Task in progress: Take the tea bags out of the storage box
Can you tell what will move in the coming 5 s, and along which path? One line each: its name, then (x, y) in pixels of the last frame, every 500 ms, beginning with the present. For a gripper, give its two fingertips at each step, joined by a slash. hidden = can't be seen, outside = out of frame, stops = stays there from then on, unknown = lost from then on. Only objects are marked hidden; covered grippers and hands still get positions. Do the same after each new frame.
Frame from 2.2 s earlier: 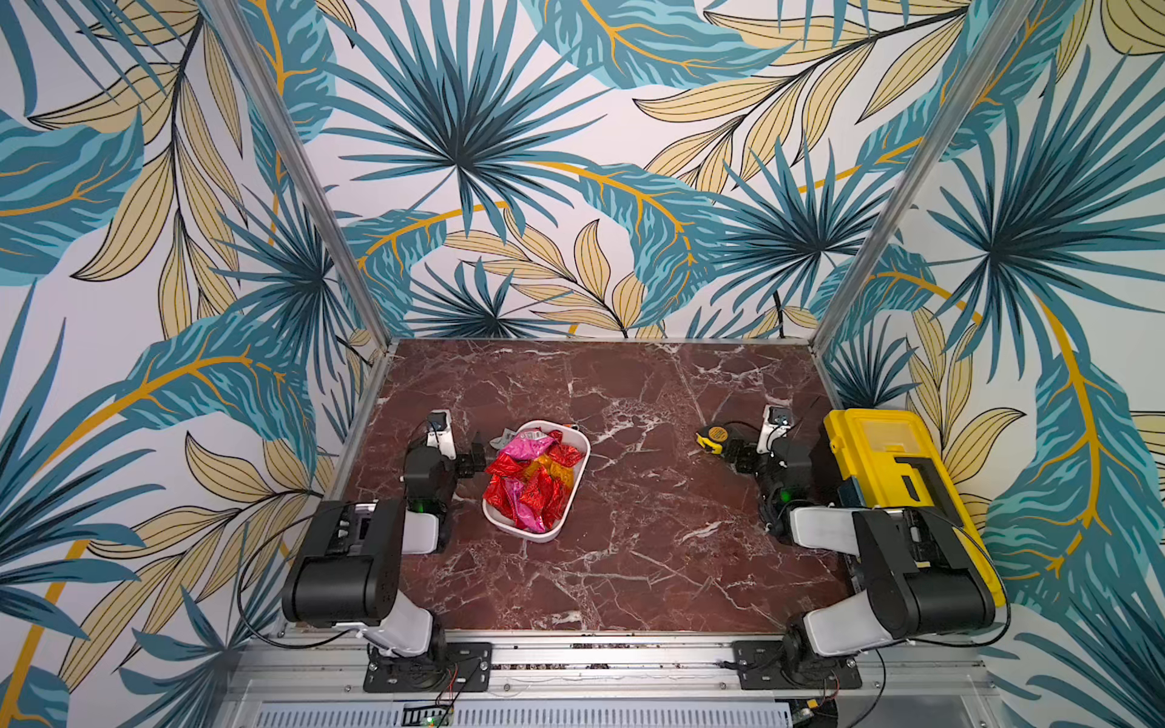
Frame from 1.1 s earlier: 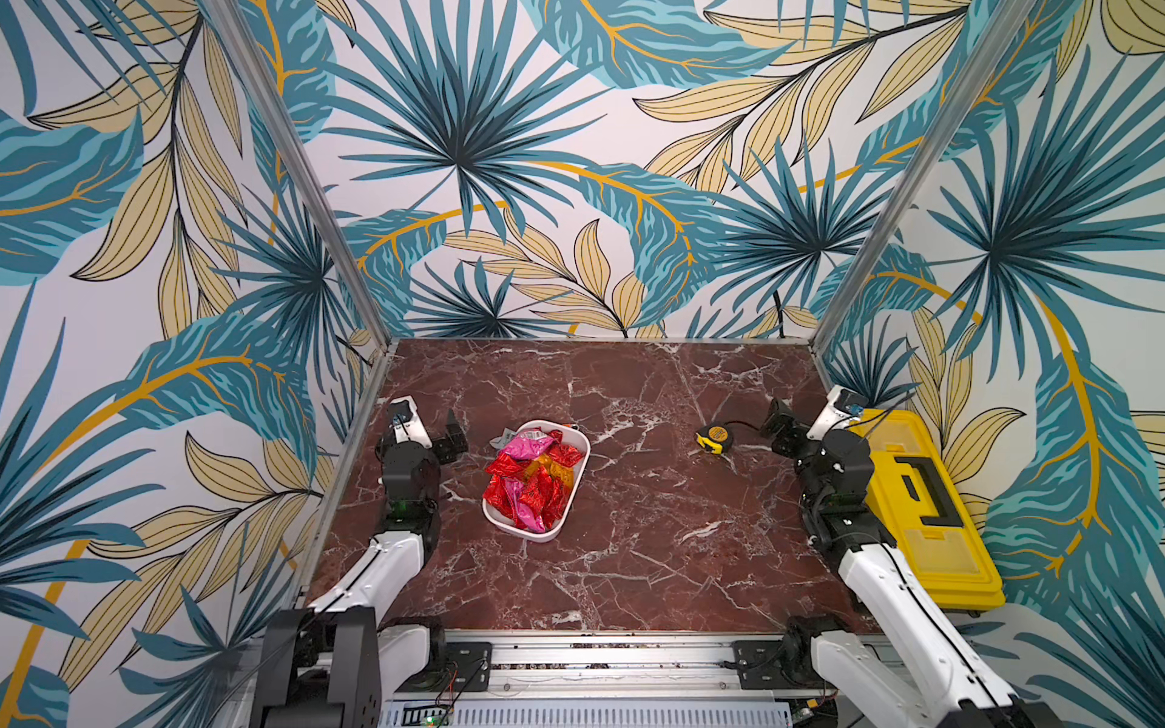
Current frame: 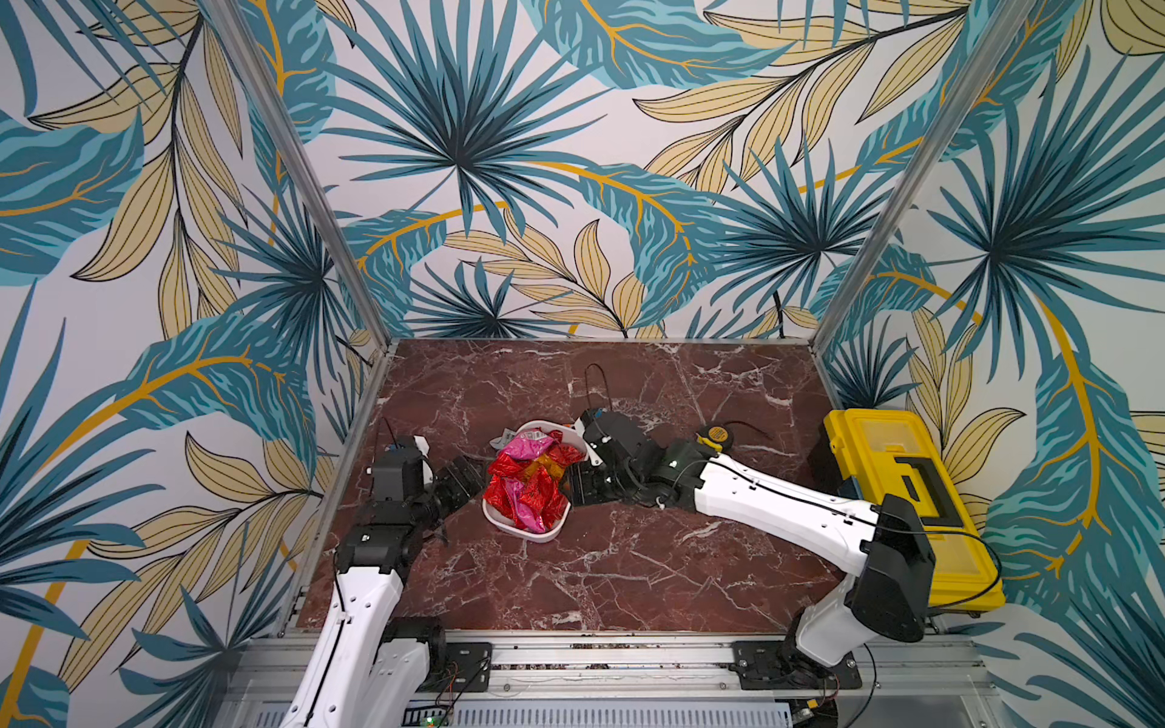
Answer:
small dark red tea bag: (541, 468) (541, 468) (541, 469) (541, 468) (542, 466) hidden (640, 468) stops
red tea bag: (537, 491) (537, 491) (537, 491) (537, 491) (537, 491) (537, 491) (537, 491) (537, 491) (537, 491) hidden (588, 482)
robot's left gripper: (456, 490)/(485, 465) (459, 492)/(486, 467) (461, 493)/(486, 468) (462, 492)/(487, 468) (483, 485)/(510, 466) (509, 477)/(539, 471) (516, 473)/(543, 472) (524, 479)/(547, 480) (529, 481)/(542, 483) (533, 474)/(535, 475) (602, 456)/(604, 456)
robot's right gripper: (562, 486)/(588, 481) (549, 490)/(568, 492) (557, 490)/(572, 491) (562, 491)/(563, 492) (579, 472)/(581, 472) (644, 455)/(645, 455) (637, 454)/(657, 449) (645, 474)/(666, 476) (646, 470)/(666, 474) (649, 466)/(669, 470) (685, 465)/(706, 473)

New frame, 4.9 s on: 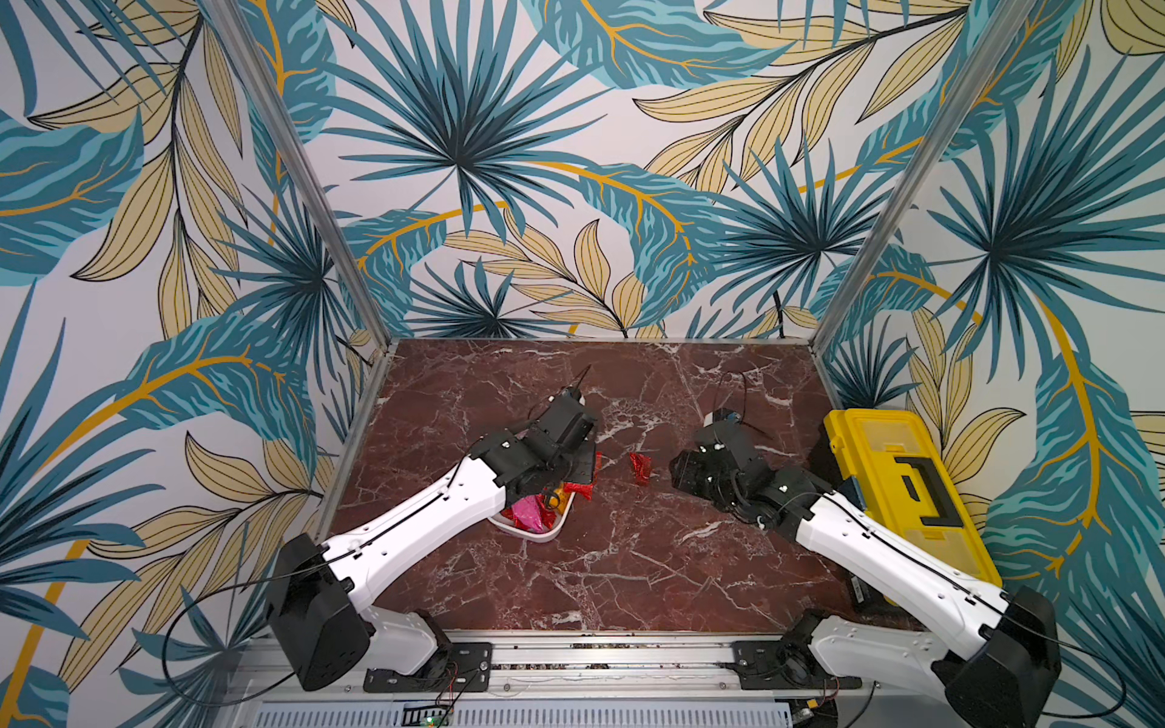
red tea bag: (579, 482) (613, 480) stops
pink tea bag: (524, 506) (524, 506) (524, 506) (524, 506) (524, 507) (524, 508) (526, 511) (528, 510) (584, 484) (641, 470) (672, 478)
robot's left gripper: (580, 456)/(581, 456) (608, 463)/(609, 464) (604, 458)/(622, 458) (528, 410)/(552, 400) (447, 454)/(463, 432) (425, 482)/(440, 458) (422, 481)/(439, 457) (421, 483)/(439, 459) (430, 471)/(450, 451) (490, 470)/(512, 458) (525, 481)/(551, 474)
robot's right gripper: (673, 464)/(694, 470) (695, 474)/(716, 481) (693, 476)/(715, 482) (619, 462)/(641, 460) (522, 500)/(553, 481) (503, 498)/(531, 481) (511, 496)/(527, 487) (513, 489)/(518, 487) (530, 465)/(533, 465) (664, 442)/(666, 443) (665, 457)/(672, 460)

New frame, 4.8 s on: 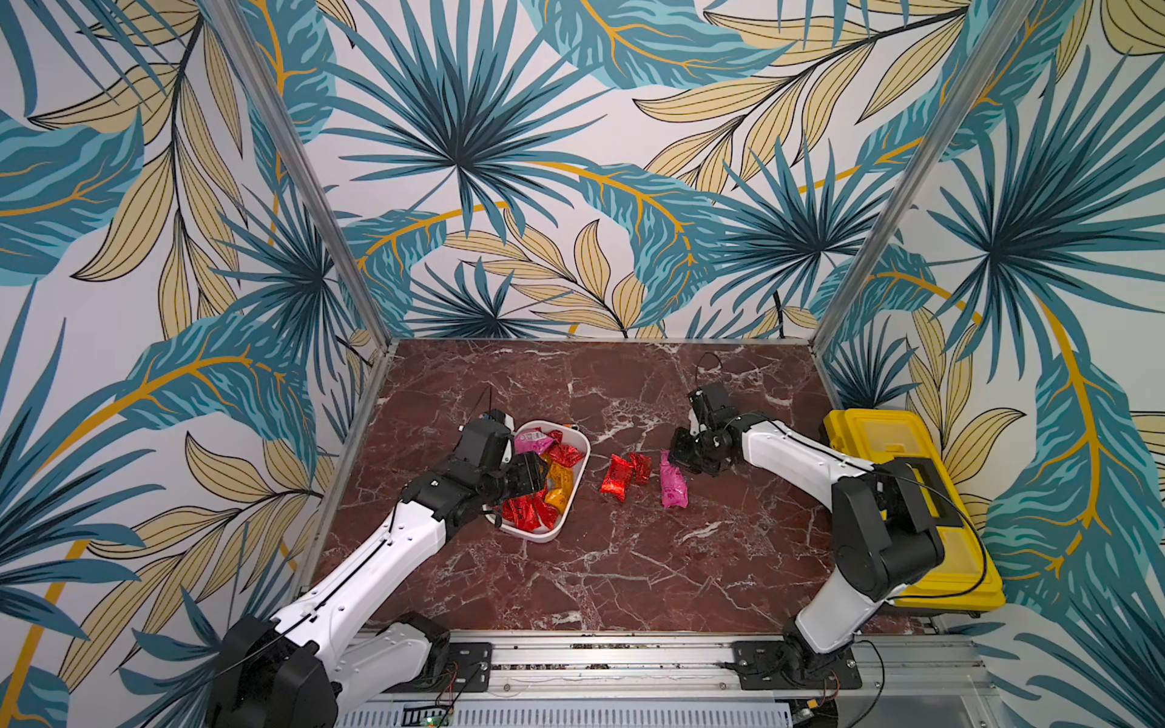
red tea bag: (517, 504) (517, 504) (517, 504) hidden hidden (597, 468) (607, 466) (688, 472) (708, 480) stops
robot's left gripper: (521, 474)/(546, 467) (528, 493)/(552, 488) (533, 495)/(547, 492) (536, 487)/(537, 487) (552, 463)/(553, 463) (588, 457)/(589, 457) (584, 451)/(597, 455) (517, 469)/(542, 461) (504, 479)/(529, 469) (498, 475)/(525, 465) (496, 468)/(524, 456)
robot's right gripper: (672, 460)/(674, 461) (671, 449)/(692, 456) (681, 465)/(702, 473) (676, 457)/(697, 465) (636, 459)/(654, 463) (601, 459)/(612, 460) (608, 457)/(609, 457) (693, 462)/(697, 462) (712, 477)/(716, 477) (702, 462)/(727, 463) (654, 471)/(676, 477)

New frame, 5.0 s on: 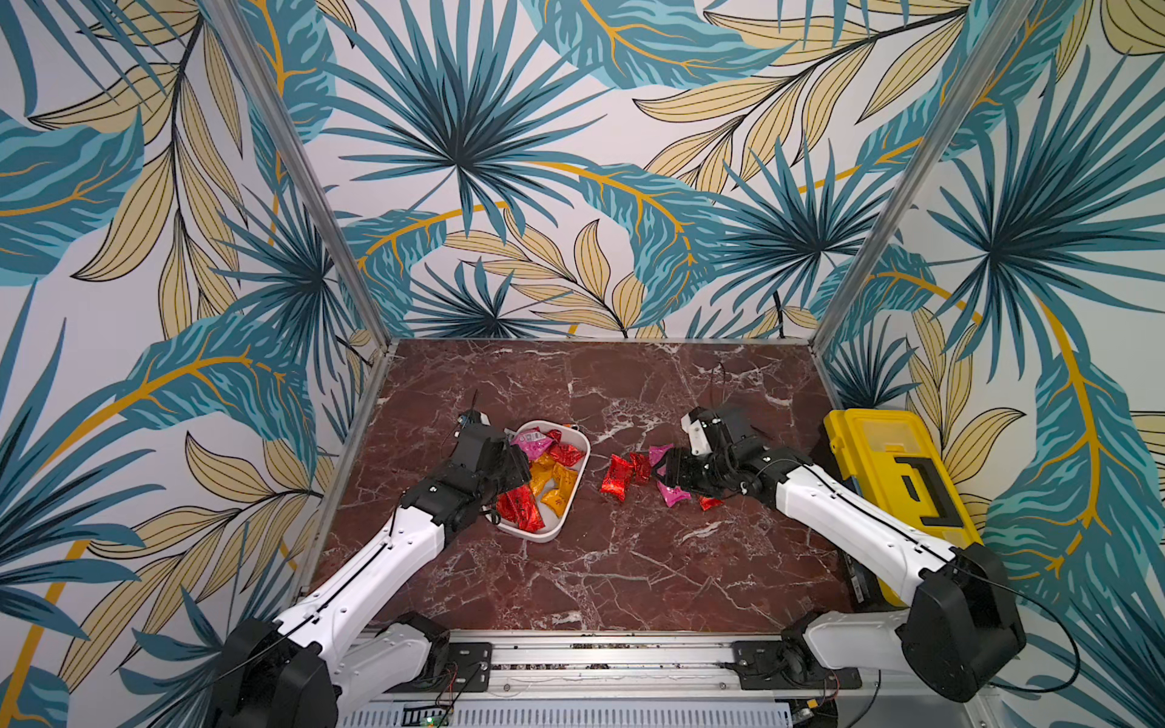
pink tea bag: (528, 446) (528, 446) (528, 446) (528, 445) (529, 417) (573, 461) (608, 511) hidden (603, 539) stops
robot's left gripper: (496, 468)/(524, 456) (491, 435)/(531, 435) (508, 440)/(532, 443) (520, 440)/(522, 440) (513, 408)/(514, 408) (562, 475)/(563, 475) (586, 524)/(588, 523) (582, 533)/(599, 528) (576, 476)/(600, 465) (474, 454)/(493, 437) (441, 488)/(457, 468)
robot's right gripper: (654, 471)/(676, 477) (646, 464)/(667, 470) (648, 463)/(668, 468) (654, 456)/(675, 461) (660, 460)/(680, 464) (686, 470)/(708, 478) (698, 470)/(722, 480) (708, 472)/(732, 482) (696, 456)/(720, 463) (601, 463)/(623, 449) (546, 460)/(563, 442)

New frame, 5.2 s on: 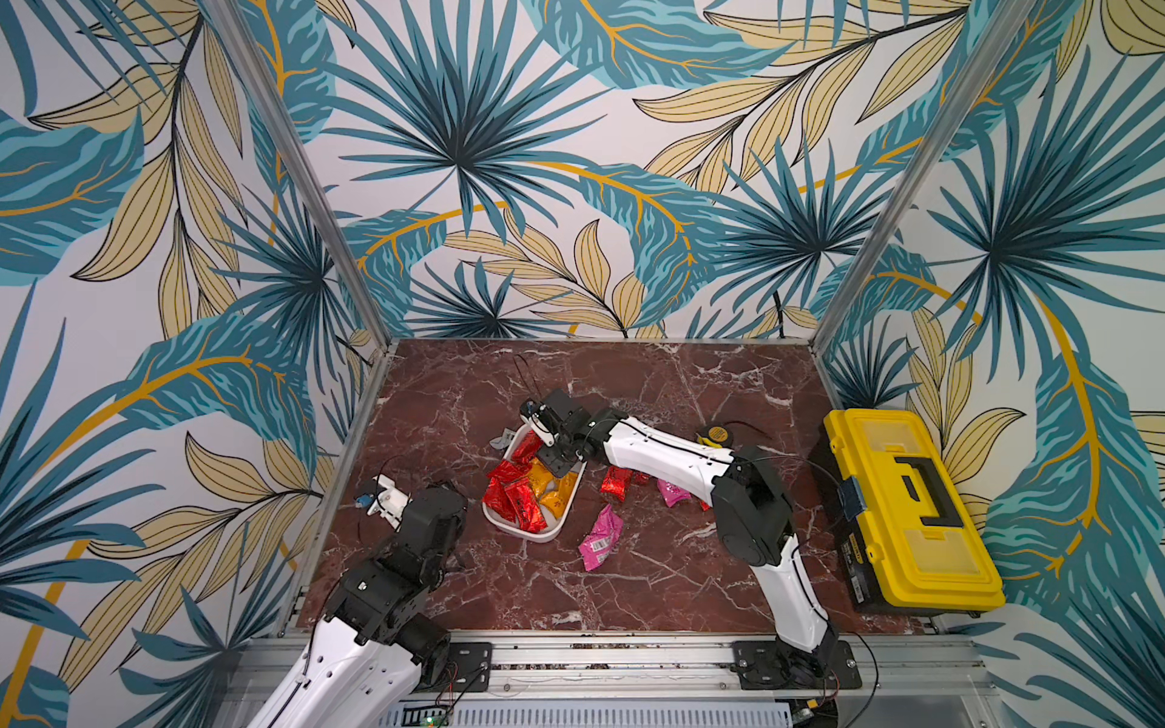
red tea bag: hidden hidden hidden (619, 490) (633, 532) stops
bright red tea bag: (506, 471) (506, 471) (506, 471) (506, 471) (506, 471) (506, 471) (506, 471) (506, 471) (506, 468) (510, 456) (559, 451)
robot's left gripper: (433, 504)/(447, 482) (423, 510)/(437, 488) (435, 502)/(450, 482) (452, 494)/(468, 474) (465, 491)/(483, 474) (476, 461)/(509, 451) (487, 461)/(516, 466) (494, 470)/(513, 474) (501, 468)/(504, 469) (504, 454)/(505, 454) (557, 454)/(558, 454)
robot's right gripper: (547, 460)/(563, 442) (554, 451)/(557, 447) (564, 433)/(566, 432) (632, 497)/(634, 497) (640, 515)/(643, 519) (657, 483)/(678, 496) (651, 478)/(674, 483) (658, 481)/(681, 485) (659, 482)/(682, 486) (651, 478)/(674, 482) (605, 460)/(626, 469)

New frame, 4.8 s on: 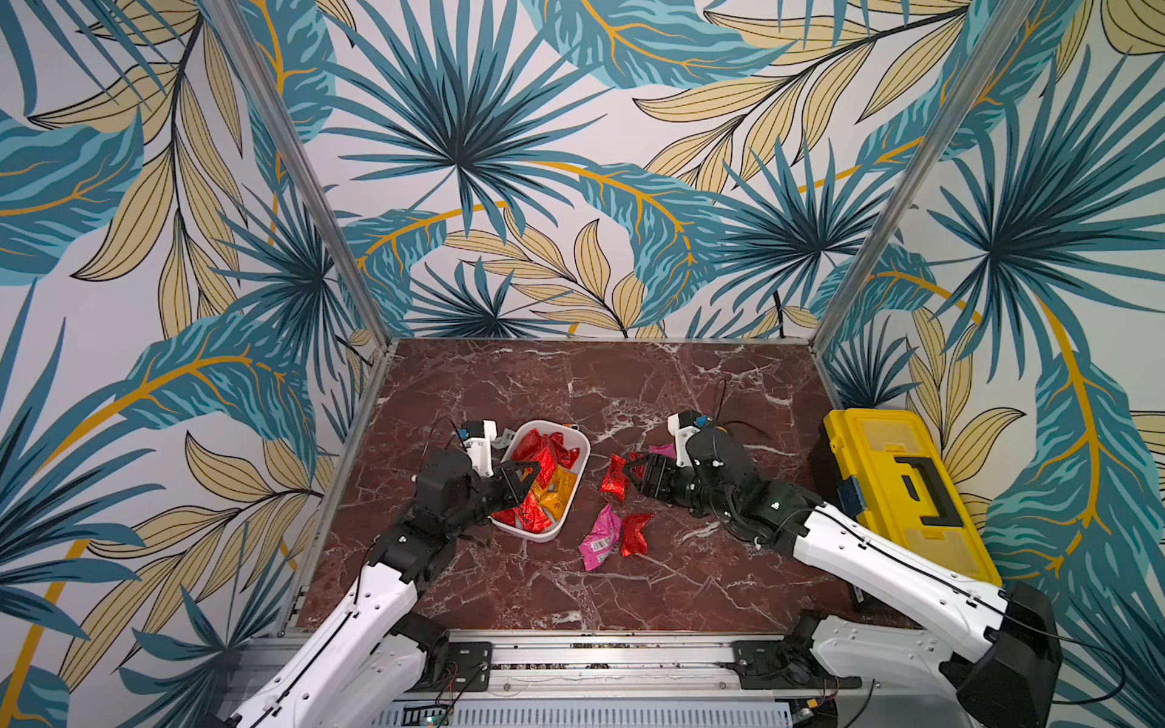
bright red tea bag: (533, 466) (584, 437) (583, 437) (587, 442) (630, 481) (667, 547) (661, 543) stops
robot's left gripper: (538, 465)/(538, 465) (578, 446)/(579, 446) (577, 445)/(577, 445) (571, 452)/(571, 450) (523, 471)/(533, 460) (477, 506)/(497, 486) (483, 501)/(508, 484) (473, 496)/(500, 482) (481, 504)/(503, 493) (490, 502)/(498, 498) (490, 494)/(491, 493)
robot's right gripper: (625, 468)/(647, 474) (590, 444)/(606, 457) (598, 425)/(607, 435) (589, 427)/(590, 428) (646, 461)/(648, 461) (670, 535)/(672, 535) (663, 522)/(675, 525) (675, 494)/(694, 499) stops

